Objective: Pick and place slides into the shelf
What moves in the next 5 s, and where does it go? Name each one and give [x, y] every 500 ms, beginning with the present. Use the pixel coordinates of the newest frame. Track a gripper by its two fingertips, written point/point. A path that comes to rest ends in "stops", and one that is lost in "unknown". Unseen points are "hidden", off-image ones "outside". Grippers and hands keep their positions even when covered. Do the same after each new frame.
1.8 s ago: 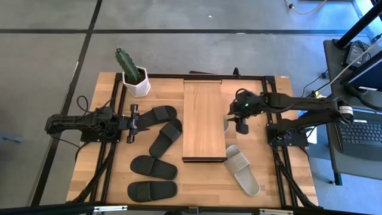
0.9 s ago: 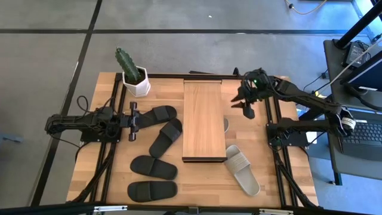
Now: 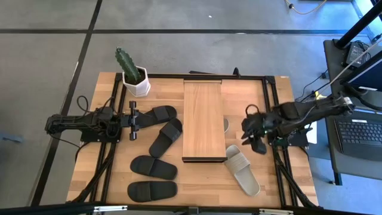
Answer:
robot's right gripper: [243, 145]/[242, 140] [245, 169]/[245, 164] [247, 170]/[248, 164] [246, 164]/[246, 159] [246, 165]/[246, 159] [245, 163]/[245, 158] [244, 164]/[244, 159] [243, 164]/[244, 160] [241, 165]/[241, 163] [240, 166]/[241, 163] [239, 169]/[240, 162]

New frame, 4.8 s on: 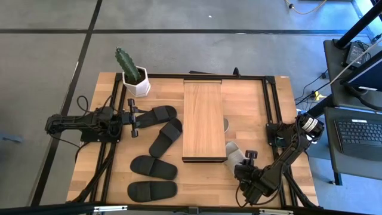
white slide: [241, 166] [240, 167] [239, 168] [237, 166] [234, 164] [234, 164] [234, 163] [236, 161] [237, 153] [239, 145] [240, 135]
robot's right gripper: [240, 167]/[240, 163] [238, 174]/[239, 167] [238, 175]/[239, 167] [235, 169]/[236, 161] [233, 165]/[233, 158] [232, 166]/[232, 159] [233, 164]/[233, 159] [233, 162]/[233, 161] [246, 153]/[246, 153] [246, 145]/[246, 144] [242, 133]/[242, 133]

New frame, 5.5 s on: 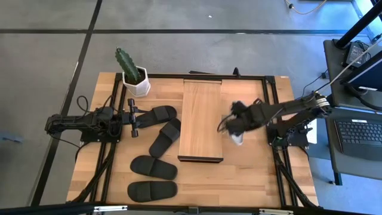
white slide: [240, 125] [250, 105] [246, 100] [243, 101] [242, 101] [242, 101] [242, 101] [242, 101] [242, 101] [242, 102] [239, 103]
robot's right gripper: [244, 115]/[244, 115] [257, 98]/[257, 98] [251, 97]/[252, 96] [245, 96]/[246, 95] [244, 96]/[246, 95] [243, 96]/[247, 95] [242, 90]/[247, 88] [255, 84]/[261, 82] [254, 86]/[260, 85] [255, 92]/[260, 90] [252, 96]/[257, 94]

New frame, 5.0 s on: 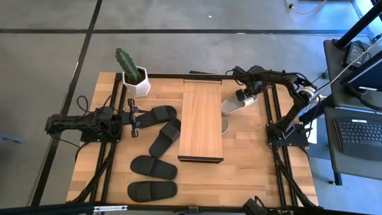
white slide: [239, 103] [232, 104] [227, 104] [227, 104] [225, 104] [221, 104] [218, 105] [216, 106] [214, 107] [212, 108] [210, 110]
robot's right gripper: [252, 96]/[257, 94] [243, 97]/[247, 95] [239, 98]/[243, 95] [239, 95]/[242, 91] [239, 102]/[240, 97] [243, 108]/[242, 103] [242, 107]/[242, 102] [242, 107]/[242, 102] [242, 106]/[242, 105] [237, 114]/[237, 113] [234, 116]/[234, 116]

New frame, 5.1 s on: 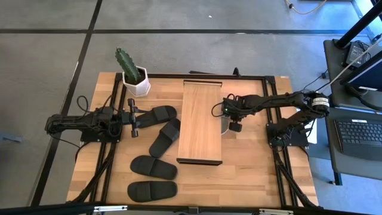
robot's right gripper: [233, 117]/[233, 115] [236, 118]/[237, 115] [242, 114]/[242, 111] [237, 113]/[238, 110] [230, 113]/[230, 110] [233, 113]/[234, 111] [225, 107]/[225, 105] [228, 107]/[229, 104] [230, 110]/[231, 107] stops

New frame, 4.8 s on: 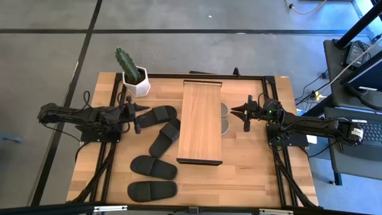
black slide: [155, 117] [155, 117] [155, 117] [155, 117] [155, 117] [155, 117] [155, 117] [156, 116] [158, 110] [159, 98] [159, 90]
robot's left gripper: [151, 108]/[152, 114] [152, 117]/[155, 120] [153, 119]/[156, 121] [155, 120]/[158, 123] [157, 121]/[160, 123] [159, 119]/[162, 121] [159, 118]/[162, 120] [161, 118]/[161, 118] [164, 115]/[164, 115] [162, 104]/[162, 104] [172, 94]/[172, 94]

